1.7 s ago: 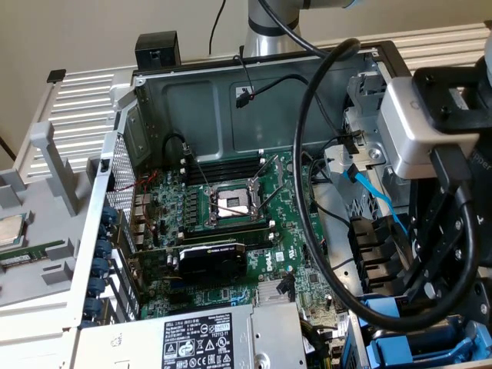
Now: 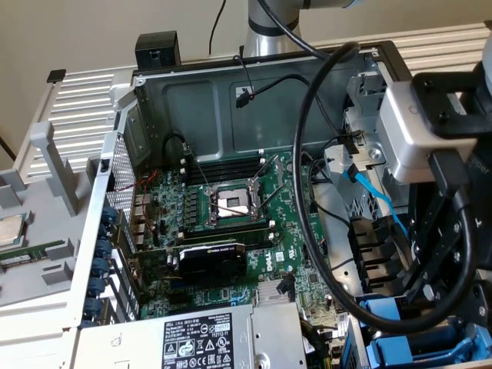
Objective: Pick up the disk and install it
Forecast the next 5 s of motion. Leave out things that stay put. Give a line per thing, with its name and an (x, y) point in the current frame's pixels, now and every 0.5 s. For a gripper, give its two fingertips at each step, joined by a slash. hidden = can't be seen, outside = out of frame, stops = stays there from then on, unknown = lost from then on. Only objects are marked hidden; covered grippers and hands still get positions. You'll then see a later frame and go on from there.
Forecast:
black robot gripper: (397, 310)/(429, 316) (397, 310)/(429, 317) (397, 311)/(429, 317) (397, 312)/(428, 318) (397, 312)/(428, 318) (397, 312)/(428, 318) (397, 312)/(428, 318) (397, 314)/(428, 320) (394, 313)/(431, 320) (394, 311)/(432, 318) (398, 297)/(437, 303)

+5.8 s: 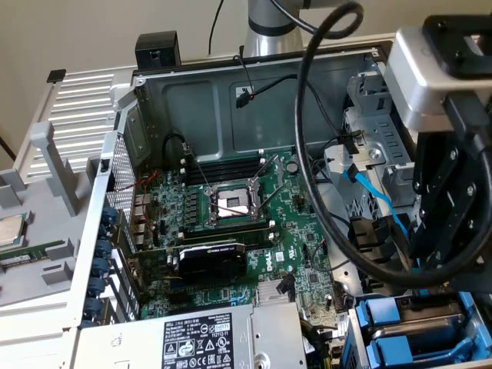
black robot gripper: (407, 269)/(446, 275) (409, 253)/(449, 259) (411, 242)/(451, 248) (411, 236)/(452, 242) (411, 235)/(452, 242) (411, 235)/(452, 241) (418, 240)/(437, 245) (421, 242)/(430, 247) (422, 242)/(431, 247) (428, 244)/(437, 248) (433, 244)/(441, 248)

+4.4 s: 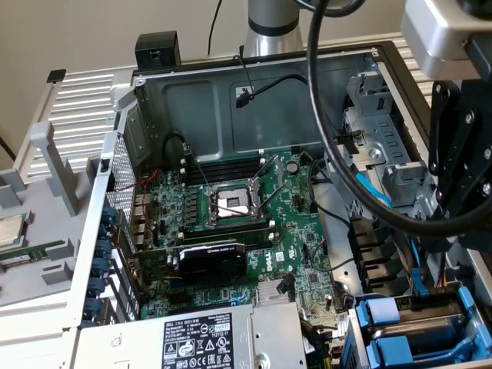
black robot gripper: (427, 244)/(436, 248) (432, 244)/(440, 248) (434, 245)/(442, 249) (433, 247)/(441, 252) (432, 250)/(440, 255) (431, 252)/(439, 258) (430, 253)/(439, 260) (430, 254)/(440, 262) stops

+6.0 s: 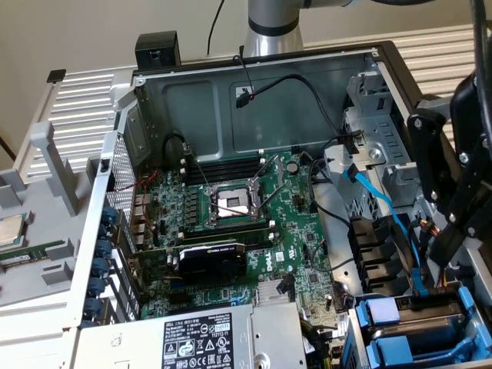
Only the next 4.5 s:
black robot gripper: (431, 258)/(442, 266) (431, 256)/(442, 265) (431, 255)/(443, 263) (432, 252)/(444, 259) (433, 248)/(446, 255) (435, 244)/(447, 251) (437, 245)/(450, 252) (441, 246)/(454, 252) stops

